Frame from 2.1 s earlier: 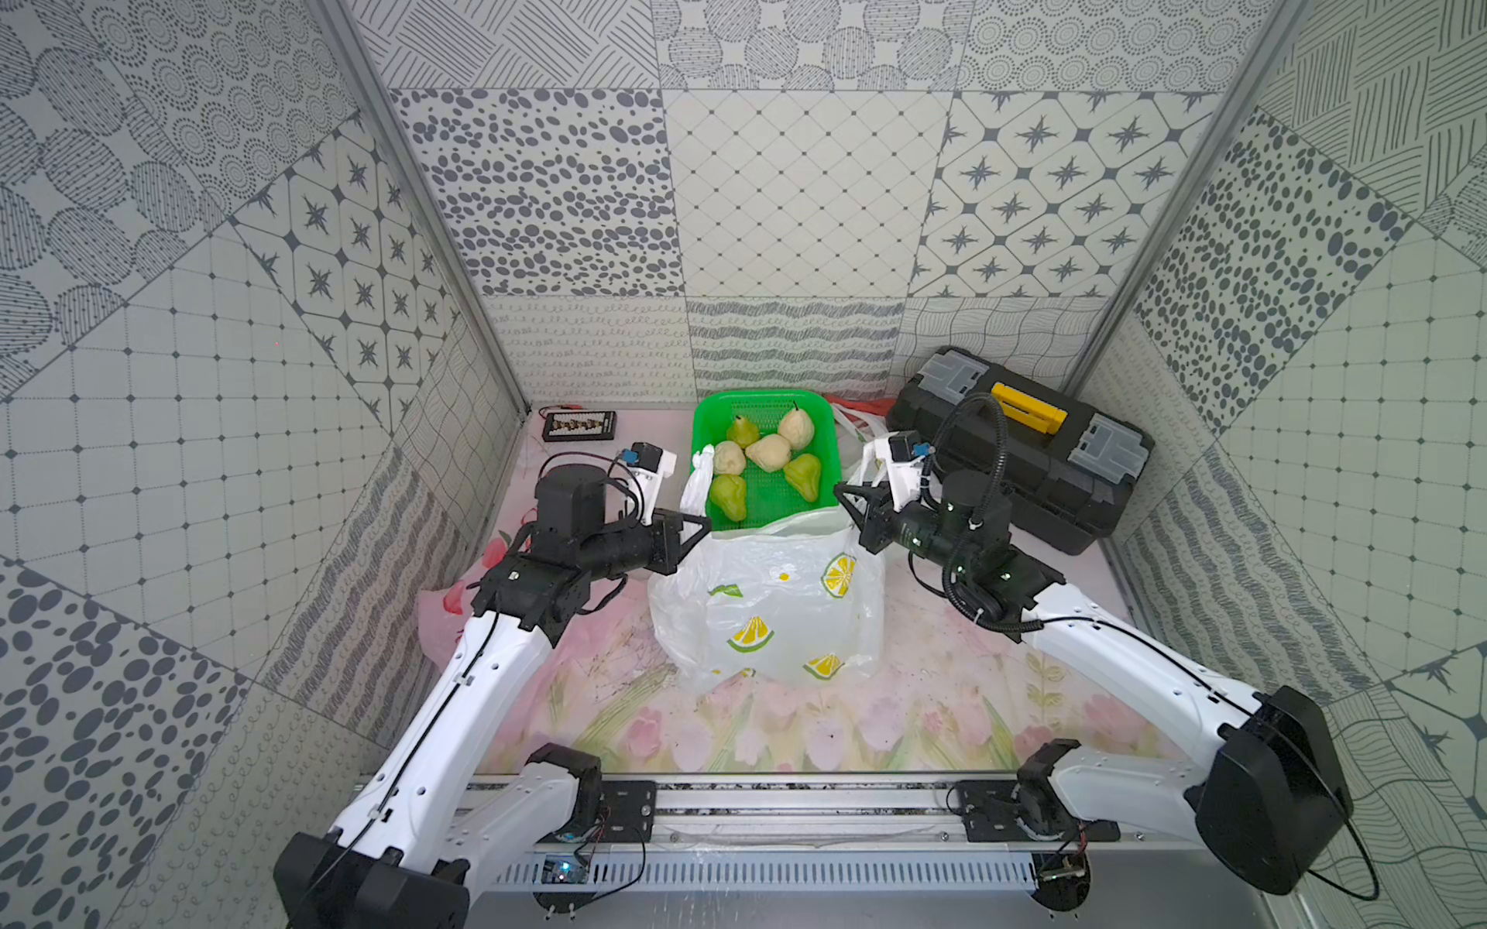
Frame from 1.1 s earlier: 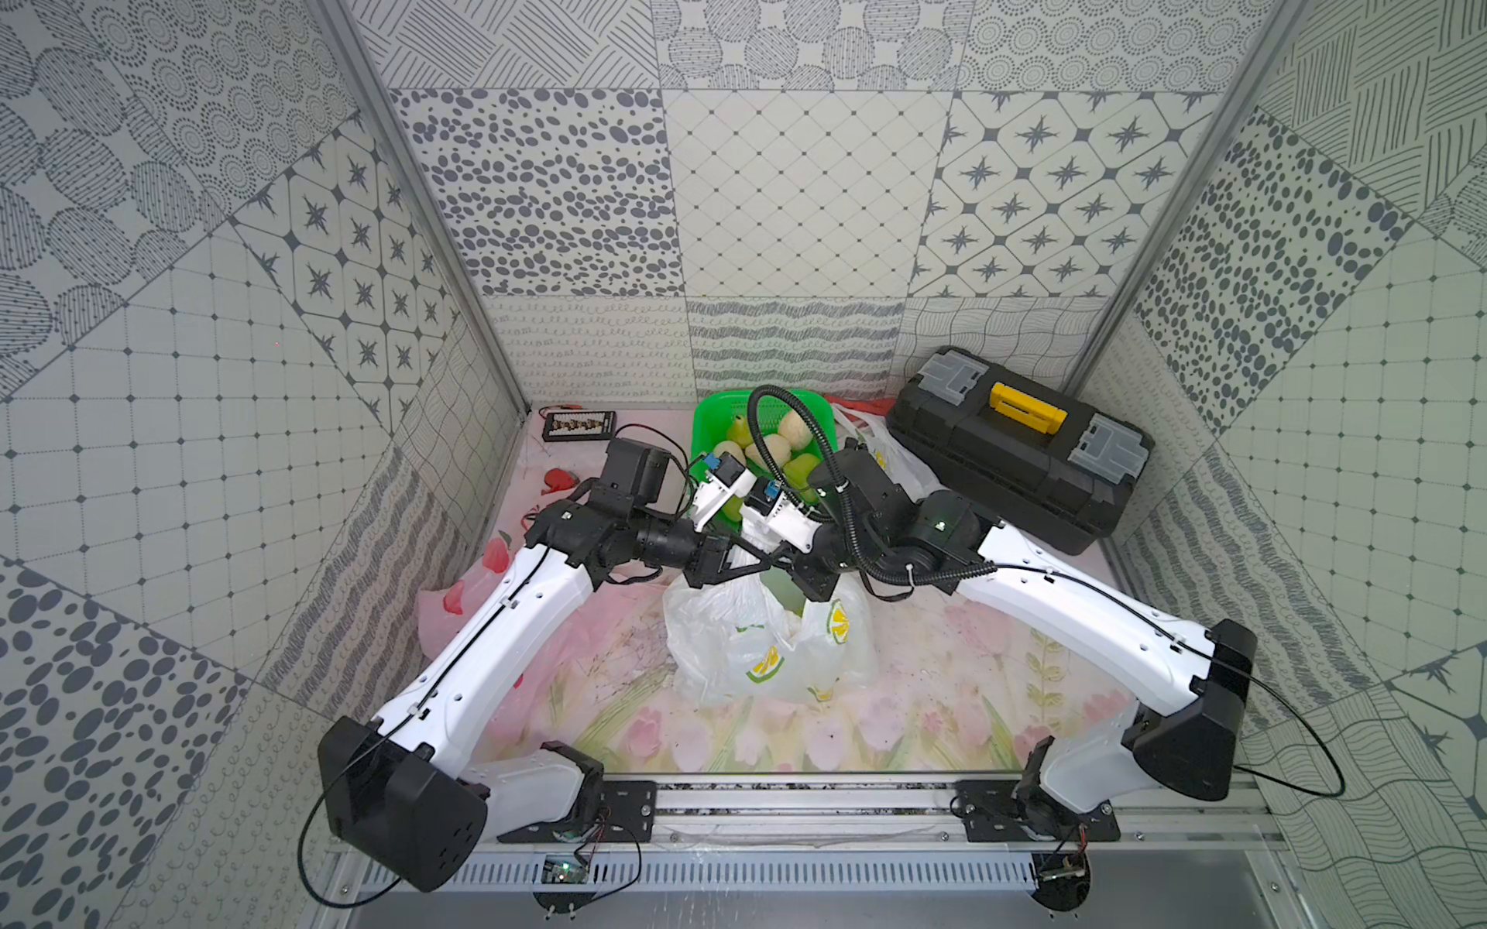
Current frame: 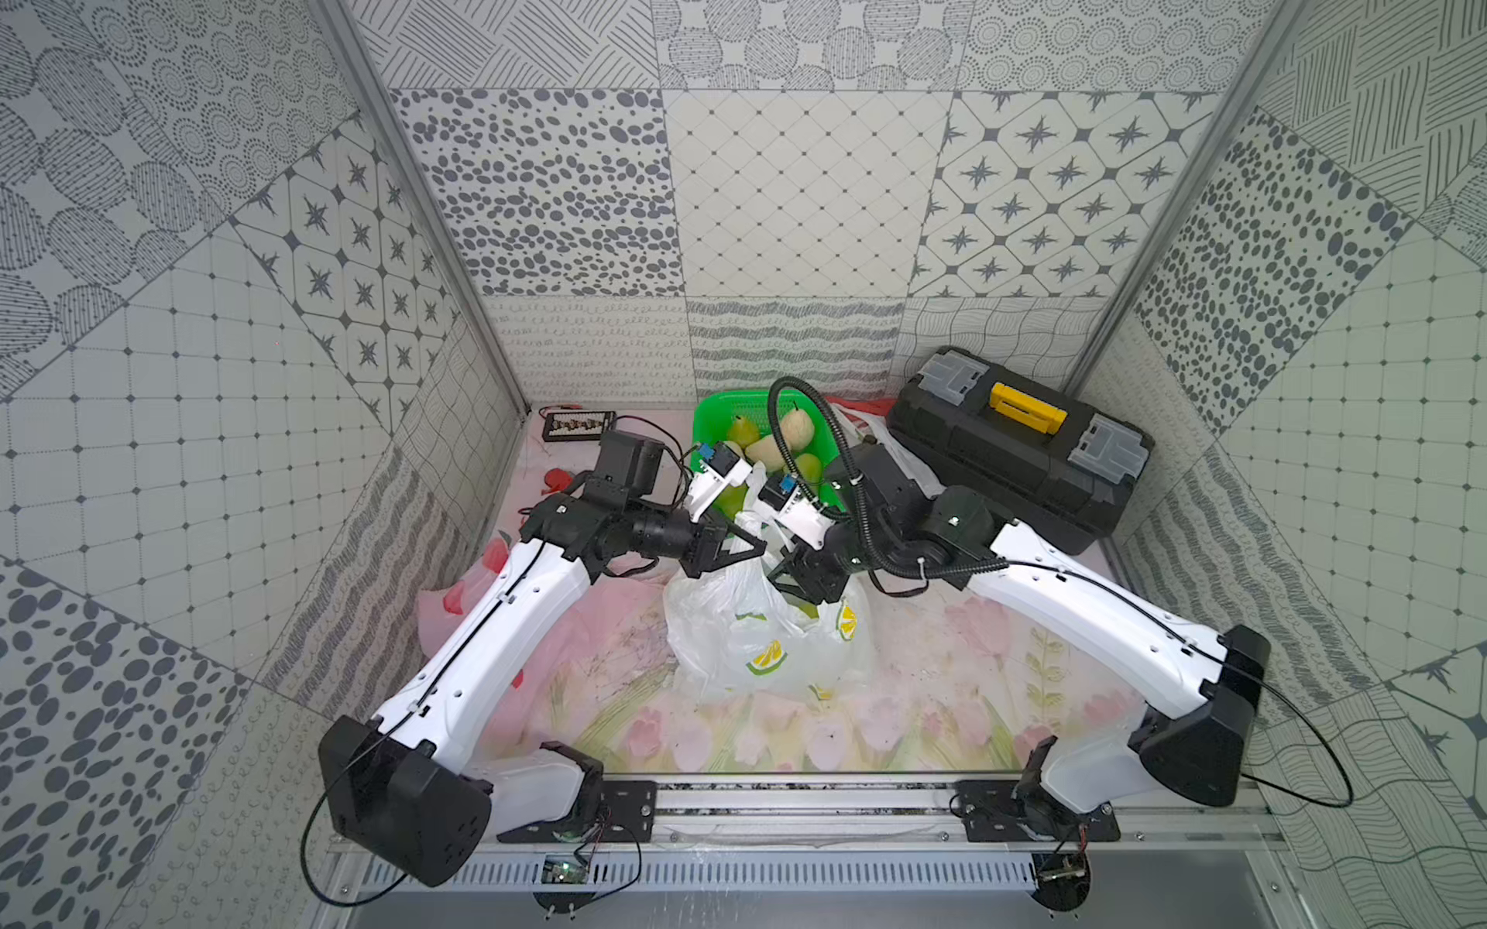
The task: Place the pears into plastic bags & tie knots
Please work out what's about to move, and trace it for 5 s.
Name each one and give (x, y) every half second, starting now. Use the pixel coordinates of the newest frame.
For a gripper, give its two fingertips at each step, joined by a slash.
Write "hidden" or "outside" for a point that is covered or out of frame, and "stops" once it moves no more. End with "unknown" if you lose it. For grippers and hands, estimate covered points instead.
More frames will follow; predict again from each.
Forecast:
robot's right gripper: (767, 582)/(783, 556) (777, 555)/(782, 547) (765, 563)/(765, 563) (770, 556)/(786, 533) (764, 468)/(783, 467) (770, 485)/(771, 485) (774, 571)/(775, 571) (768, 584)/(769, 584) (796, 584)/(796, 583) (810, 572)/(810, 572) (827, 558)/(828, 558)

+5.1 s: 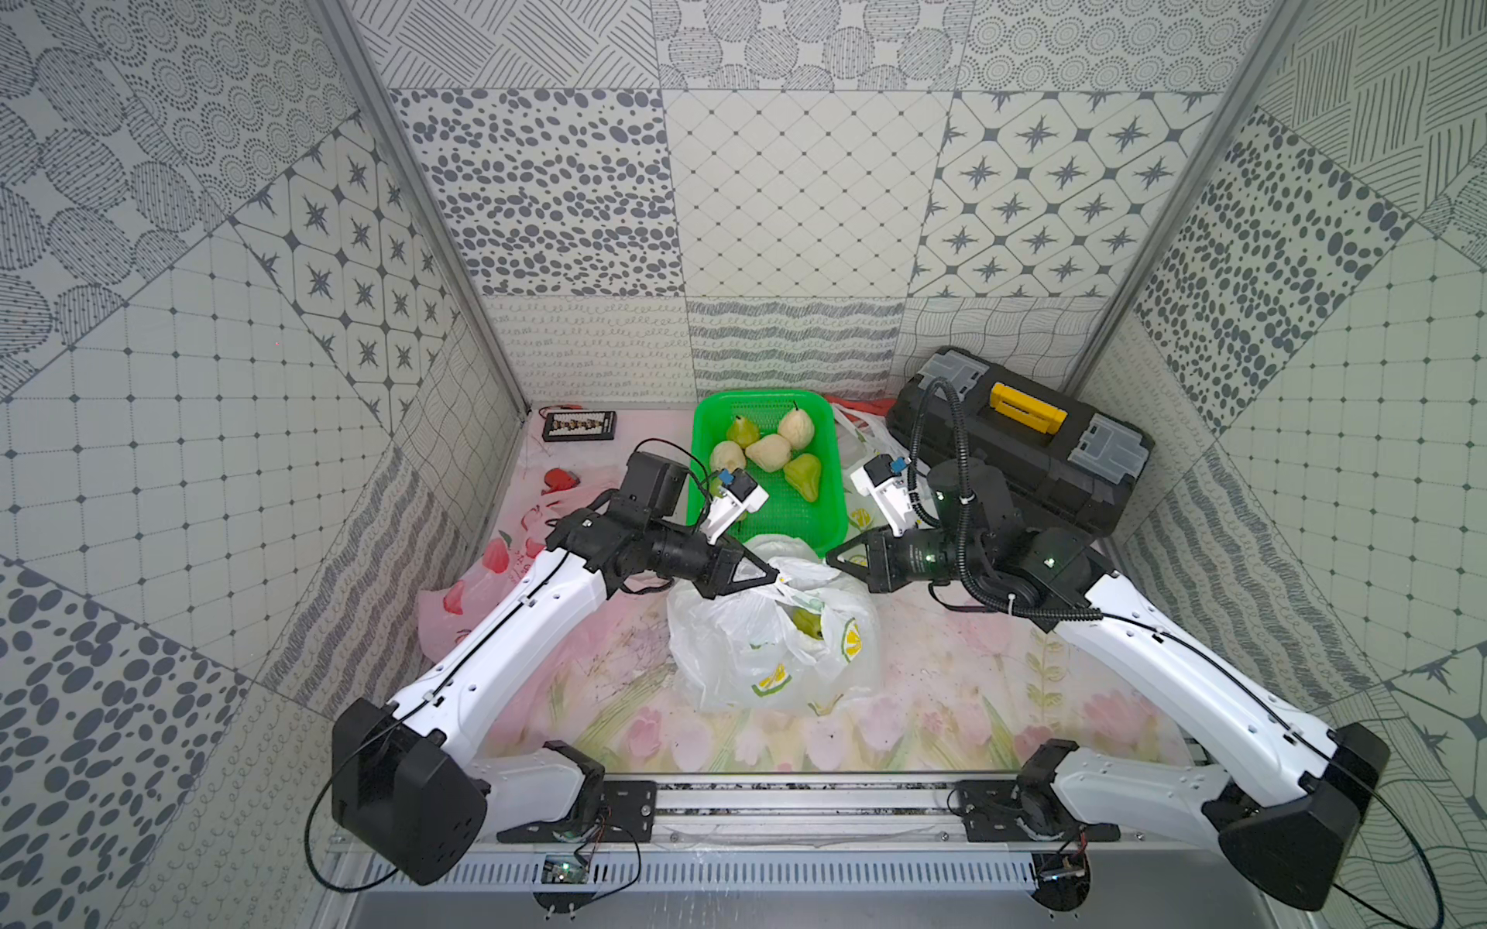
white lemon-print plastic bag with pears: (771, 625) (771, 625) (771, 625) (771, 625) (771, 625) (771, 625) (771, 626) (771, 628) (769, 629) (769, 636) (740, 637)
robot's left gripper: (775, 577)/(775, 578) (776, 575)/(777, 576) (771, 570)/(778, 575) (772, 578)/(784, 587) (775, 579)/(775, 580) (765, 581)/(765, 582) (769, 580)/(769, 580) (768, 576)/(770, 580) (762, 591)/(779, 619) (759, 586)/(774, 618) (739, 559)/(752, 569)
robot's right gripper: (826, 560)/(827, 559) (791, 614)/(791, 613) (787, 597)/(787, 596) (780, 599)/(781, 599) (773, 605)/(775, 604) (794, 582)/(812, 563) (774, 609)/(787, 586) (775, 586)/(776, 585) (770, 544)/(771, 543) (753, 520)/(754, 519) (738, 529)/(739, 528)

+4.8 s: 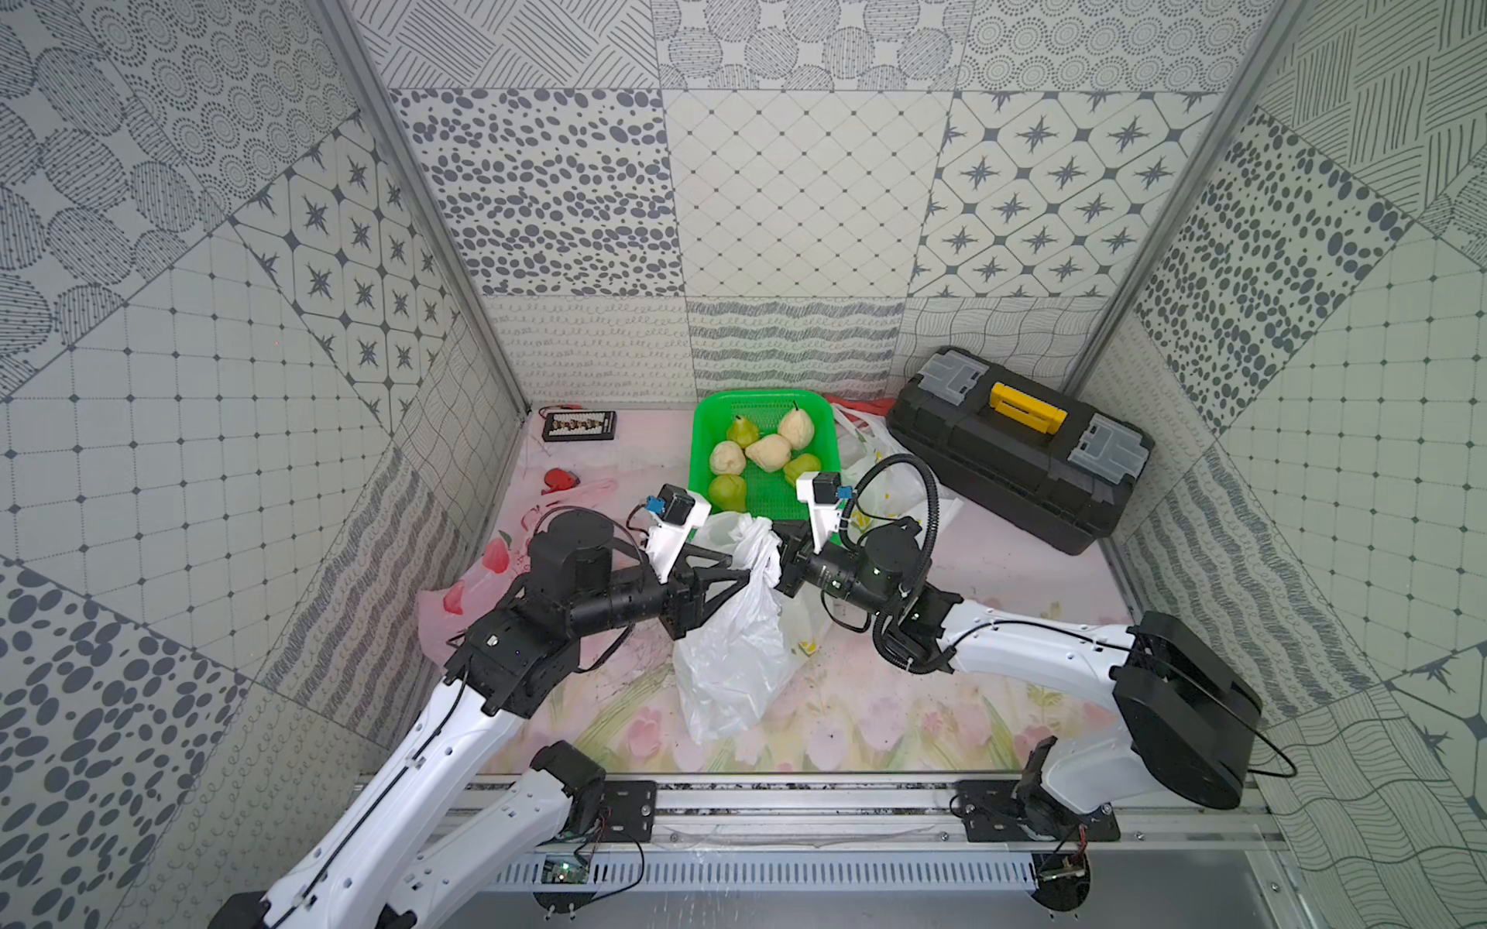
robot's left gripper: (732, 560)/(747, 577) (740, 570)/(753, 578) (716, 535)/(729, 541) (736, 541)/(744, 542) (739, 538)/(740, 539) (725, 530)/(726, 530) (716, 527)/(716, 527) (716, 527)/(716, 526) (710, 521)/(711, 521) (696, 534)/(696, 534) (677, 555)/(677, 555)
robot's right gripper: (741, 527)/(742, 526) (736, 529)/(737, 529) (737, 525)/(738, 525) (736, 528)/(736, 527) (736, 528)/(736, 528) (766, 537)/(775, 537) (754, 551)/(775, 549) (733, 560)/(750, 557) (785, 543)/(786, 543) (814, 562)/(816, 562) (825, 578)/(826, 578)

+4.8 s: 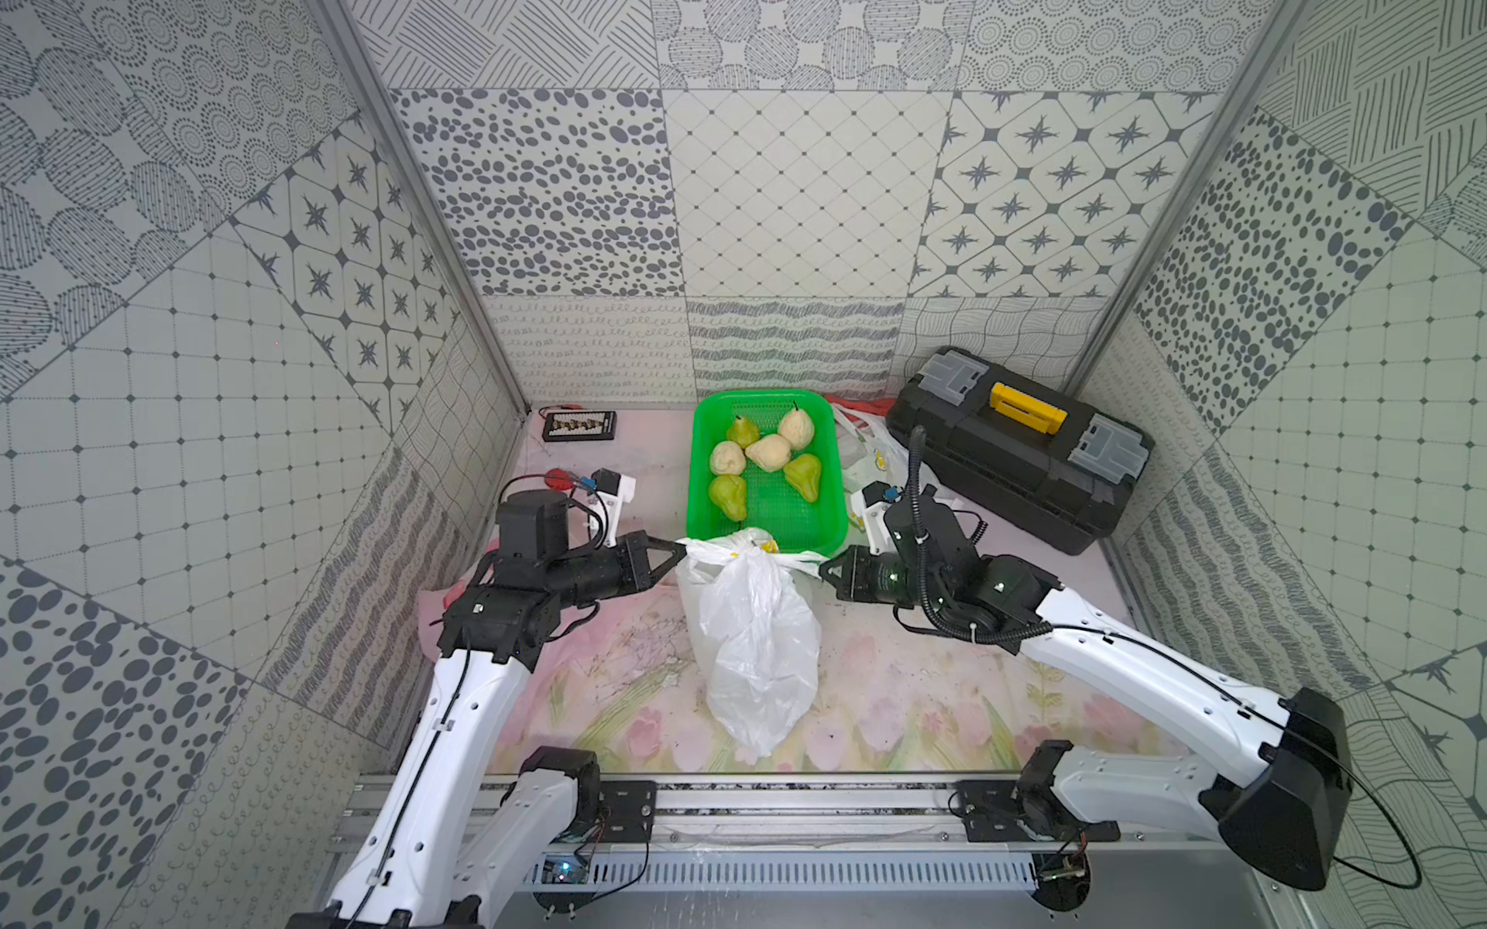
white lemon-print plastic bag with pears: (753, 639) (754, 639) (755, 639) (755, 641) (755, 644) (757, 644) (769, 635) (780, 636) stops
robot's left gripper: (682, 549)/(682, 549) (671, 567)/(686, 559) (680, 568)/(702, 557) (674, 557)/(702, 548) (680, 581)/(707, 573) (696, 585)/(712, 580) (692, 568)/(692, 567) (674, 599)/(675, 599) (665, 572)/(684, 565) (650, 571)/(683, 557) (667, 596)/(700, 584)
robot's right gripper: (822, 568)/(824, 568) (819, 582)/(819, 582) (815, 582)/(816, 582) (811, 584)/(812, 584) (810, 583)/(811, 584) (807, 587)/(808, 587) (834, 575)/(835, 575) (883, 590)/(884, 591) (881, 577)/(905, 578) (910, 555)/(933, 560) (776, 573)/(827, 559)

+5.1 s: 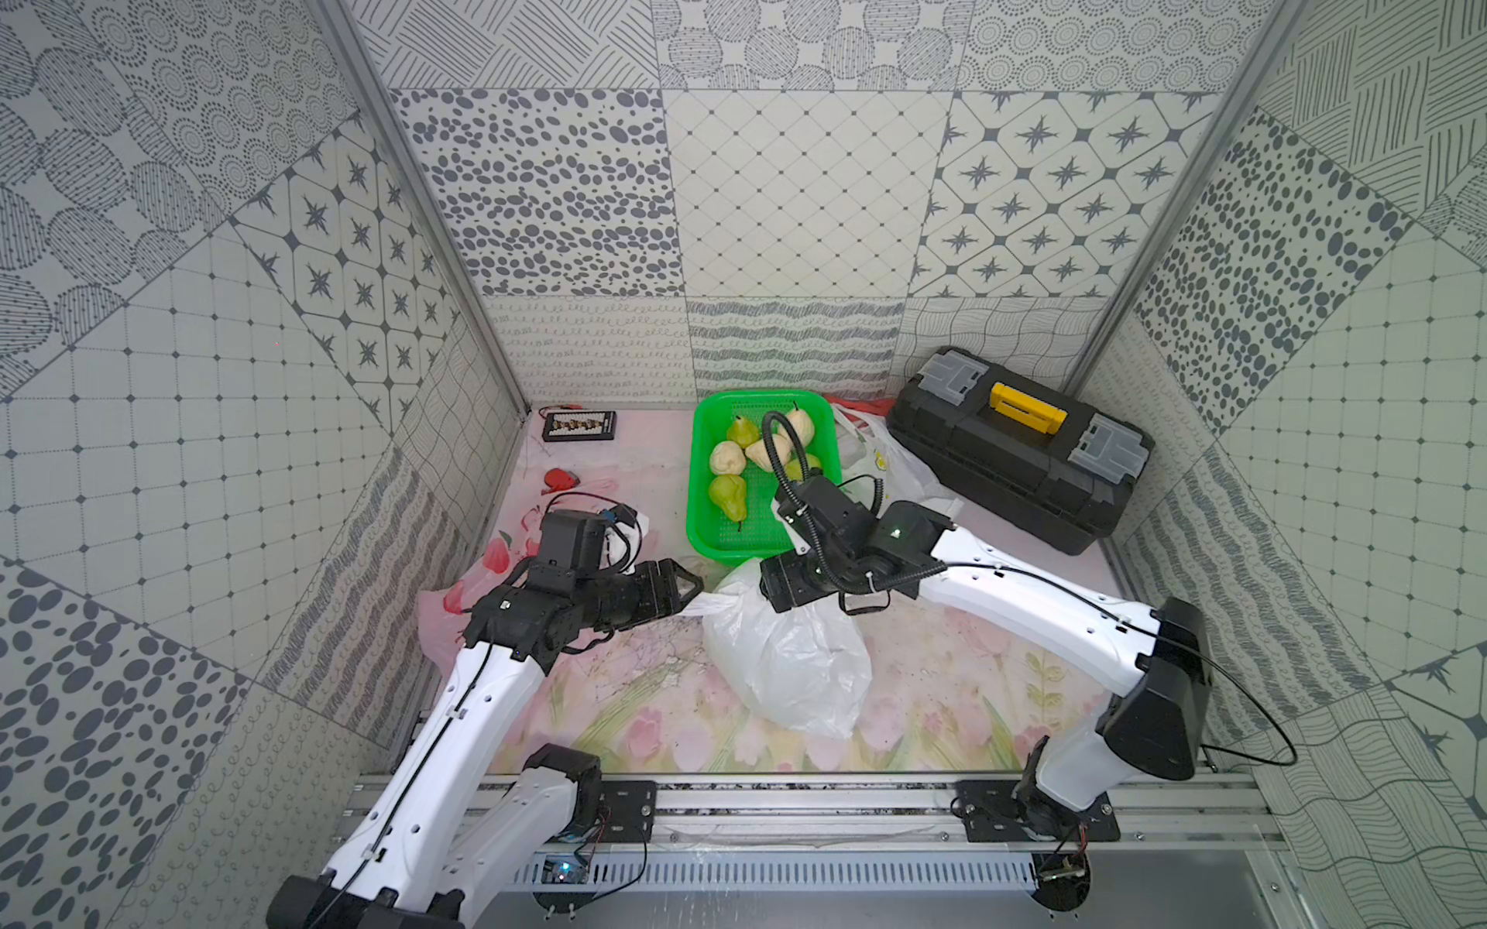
white lemon-print plastic bag with pears: (785, 646) (823, 657) (946, 646) (997, 634) (1025, 629) stops
empty white lemon-print plastic bag: (888, 497) (888, 497) (888, 497) (888, 497) (888, 497) (888, 497) (885, 471) (902, 436) (869, 406) (798, 486) (773, 555)
robot's left gripper: (668, 597)/(701, 585) (665, 585)/(699, 575) (672, 574)/(704, 565) (681, 562)/(711, 553) (727, 550)/(759, 548) (727, 548)/(762, 547) (727, 553)/(761, 552) (729, 548)/(762, 545) (727, 549)/(760, 544) (687, 543)/(721, 532) (641, 544)/(676, 525)
robot's right gripper: (764, 586)/(812, 570) (820, 622)/(821, 622) (996, 572)/(998, 572) (1041, 560)/(1088, 583) (917, 498)/(969, 509) (910, 498)/(946, 519) (926, 475)/(927, 475) (923, 385)/(924, 385) (899, 355)/(900, 355) (878, 458)/(879, 459) (858, 613)/(861, 615)

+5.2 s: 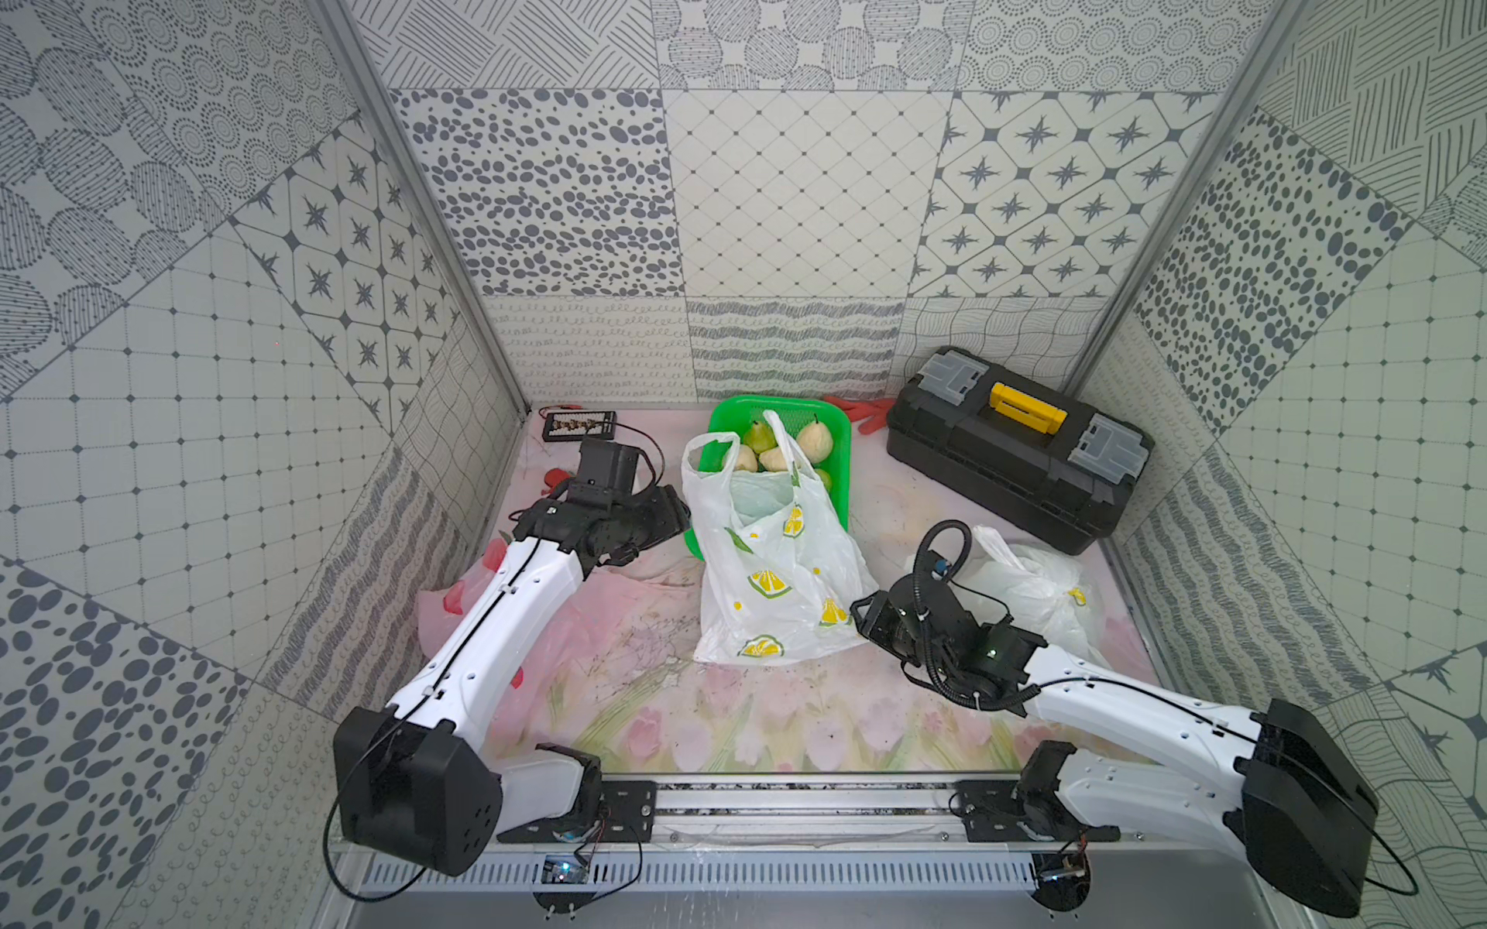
empty white lemon-print plastic bag: (774, 560) (788, 555) (764, 571) (764, 571) (764, 571) (752, 572) (720, 575) (628, 603) (648, 580) (665, 563) (667, 564)
green plastic basket: (774, 485) (774, 485) (774, 485) (774, 485) (774, 485) (774, 485) (774, 485) (778, 487) (806, 495) (829, 502) (829, 502)
small green pear: (760, 437) (760, 437) (760, 437) (760, 437) hidden hidden (760, 437) (762, 438) (777, 448) (790, 455) (790, 455)
pale cream pear: (813, 441) (813, 441) (813, 441) (813, 441) (813, 441) (813, 441) (813, 441) (815, 441) (831, 443) (843, 444) (843, 444)
pale cream pear: (783, 462) (783, 462) (783, 462) (783, 462) (783, 462) hidden (783, 462) (785, 463) (803, 469) (818, 474) hidden
pale cream pear: (739, 462) (739, 462) (739, 462) (739, 462) hidden hidden (739, 462) (742, 464) (762, 474) (778, 483) (778, 483)
green pear: hidden hidden hidden hidden hidden hidden hidden (740, 501) (765, 514) (786, 525) (788, 527)
green pear: (811, 490) (811, 490) hidden (811, 490) (811, 490) (811, 490) (811, 490) (814, 491) (841, 497) (862, 502) (862, 502)
robot's left gripper: (653, 531)/(688, 513) (663, 499)/(701, 487) (720, 522)/(756, 517) (731, 485)/(768, 485) (753, 444)/(795, 459) (774, 454)/(777, 457) (710, 447)/(711, 448) (630, 462)/(630, 462) (630, 452)/(631, 453) (645, 438)/(645, 438) (654, 451)/(654, 452)
robot's right gripper: (854, 604)/(874, 617) (869, 556)/(909, 573) (821, 634)/(843, 634) (833, 618)/(867, 621) (844, 562)/(880, 572) (852, 568)/(887, 580) (879, 475)/(912, 489) (831, 496)/(869, 502) (880, 507)/(913, 512) (799, 489)/(844, 481) (768, 520)/(804, 513)

